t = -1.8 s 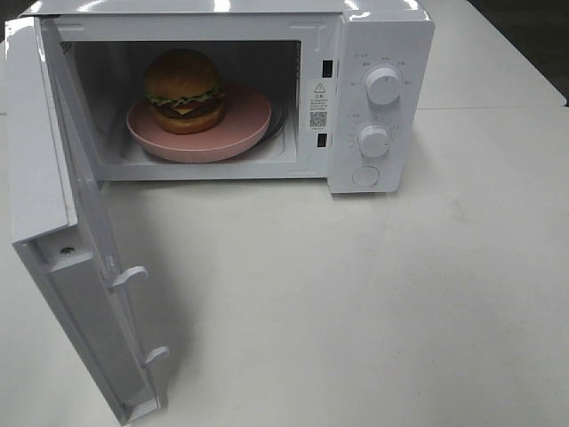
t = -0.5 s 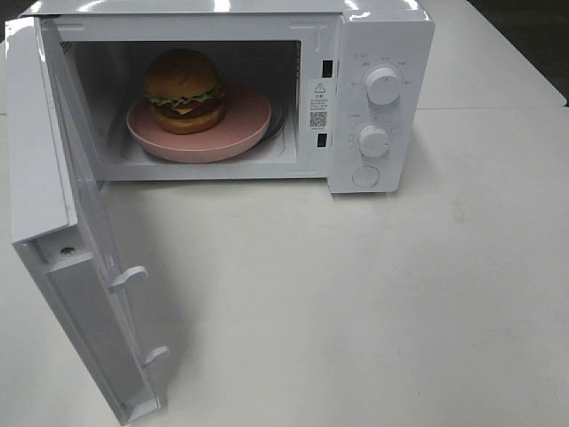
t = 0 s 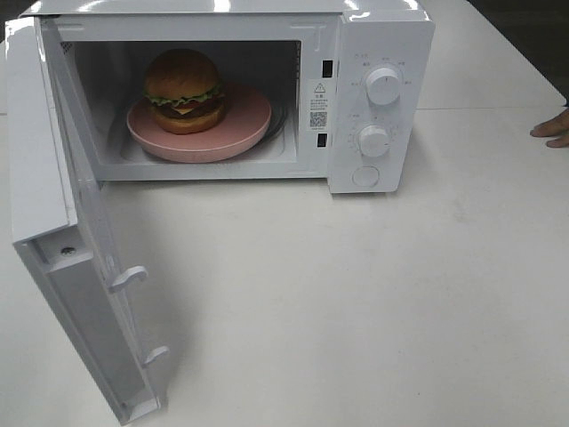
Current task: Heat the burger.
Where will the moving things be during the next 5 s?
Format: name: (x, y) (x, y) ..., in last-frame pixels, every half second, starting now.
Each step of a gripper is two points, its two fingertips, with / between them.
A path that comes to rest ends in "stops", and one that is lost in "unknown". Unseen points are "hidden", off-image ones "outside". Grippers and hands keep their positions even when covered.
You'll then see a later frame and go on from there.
white microwave door: (75, 209) (75, 209) (75, 209) (75, 209) (75, 209) (75, 209) (75, 209) (75, 209) (77, 208) (111, 183) (147, 154)
left gripper: outside outside outside outside outside outside outside outside (21, 160)/(27, 162) (75, 140)/(81, 142) (133, 115)/(140, 116)

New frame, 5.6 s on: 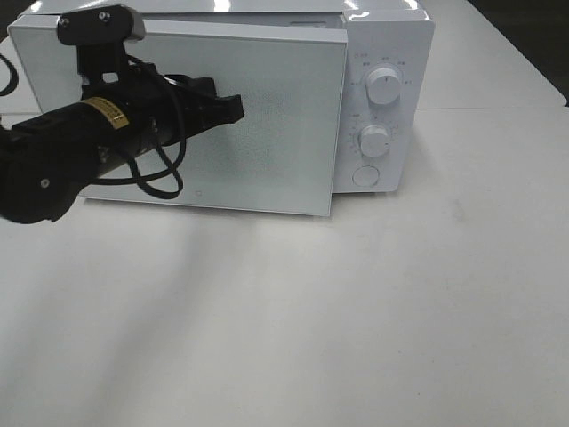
left gripper: (203, 85)/(211, 85) (252, 89)/(260, 90) (257, 83)/(265, 85) (256, 154)/(264, 153) (217, 217)/(225, 212) outside outside outside outside outside outside

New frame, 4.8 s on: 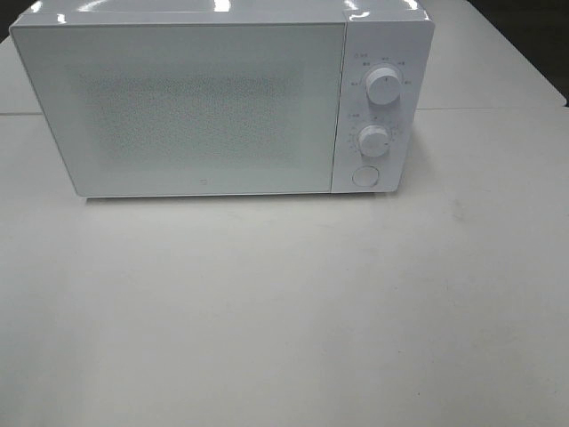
right gripper: outside outside outside outside outside outside outside outside outside (417, 147)/(424, 143) (395, 172)/(403, 169)

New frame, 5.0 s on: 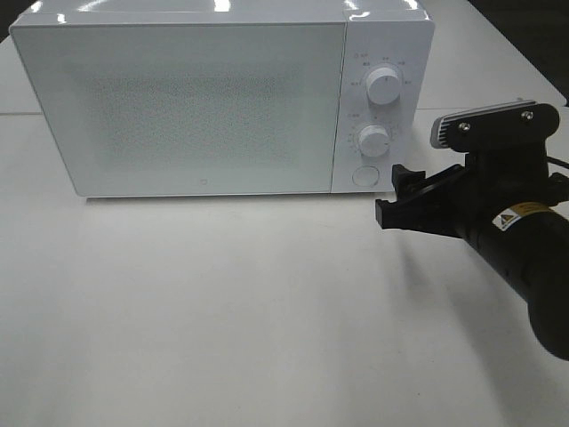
right gripper: (395, 172)/(403, 169) (372, 158)/(425, 161) (340, 141)/(409, 144) (340, 140)/(405, 142) (345, 136)/(405, 139) (347, 136)/(403, 138) (354, 136)/(393, 138) (362, 133)/(385, 142) (369, 130)/(379, 149) (376, 127)/(373, 157) (379, 126)/(375, 162)

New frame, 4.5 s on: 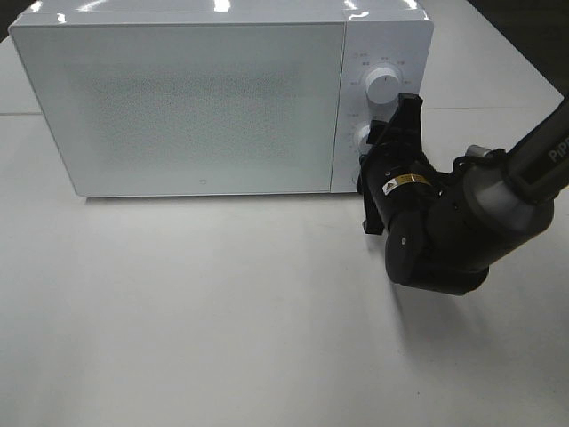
right gripper: (376, 127)/(373, 157) (379, 126)/(375, 162) (382, 125)/(378, 168) (380, 127)/(380, 169) (354, 141)/(379, 152) (335, 167)/(363, 151) (327, 206)/(352, 171) (383, 226)/(408, 184) (518, 229)/(537, 210) outside outside

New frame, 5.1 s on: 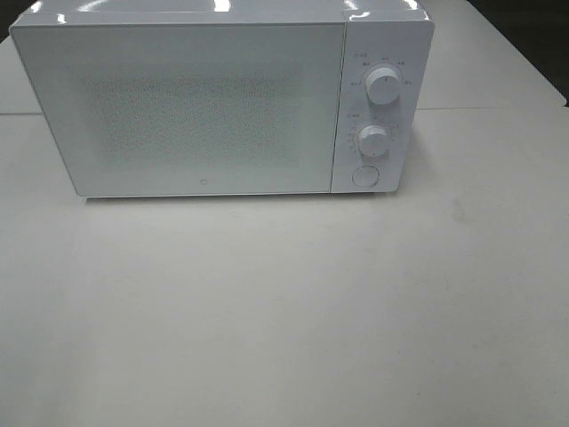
right gripper: outside outside outside outside outside (532, 110)/(537, 93) (488, 113)/(493, 99) (472, 145)/(478, 135) (419, 176)/(426, 169) (399, 192)/(407, 185) (408, 181)/(417, 175)

